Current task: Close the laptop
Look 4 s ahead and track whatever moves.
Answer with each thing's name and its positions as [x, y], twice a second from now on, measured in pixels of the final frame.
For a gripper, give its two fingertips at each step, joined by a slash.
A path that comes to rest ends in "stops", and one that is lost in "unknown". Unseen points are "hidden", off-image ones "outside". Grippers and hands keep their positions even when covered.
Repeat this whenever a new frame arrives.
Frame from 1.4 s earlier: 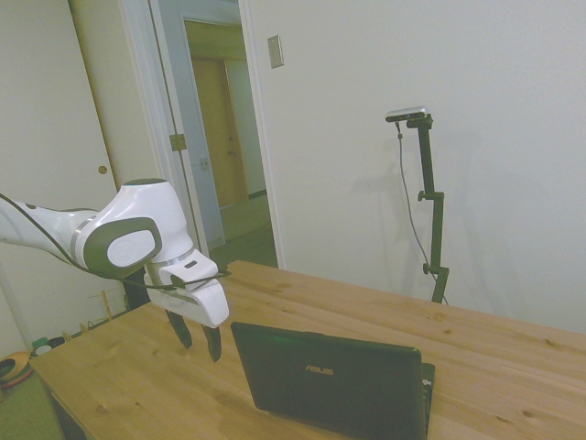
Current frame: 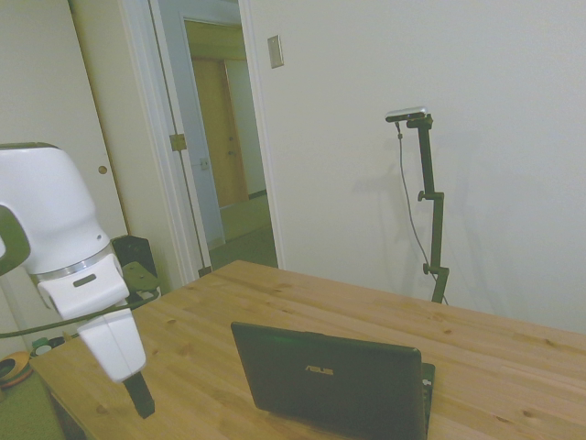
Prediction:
black ASUS laptop: [334, 382] [334, 382] [334, 382] [334, 382] [334, 382] [334, 382] [340, 380] [345, 378] [351, 376]
gripper: [147, 406]/[132, 376] outside/[180, 438] [296, 432]/[257, 391] [341, 422]/[295, 383] [356, 396]/[323, 375] [347, 365]/[337, 360] [382, 339]/[382, 339] [418, 334]/[418, 334] [406, 334]/[406, 334]

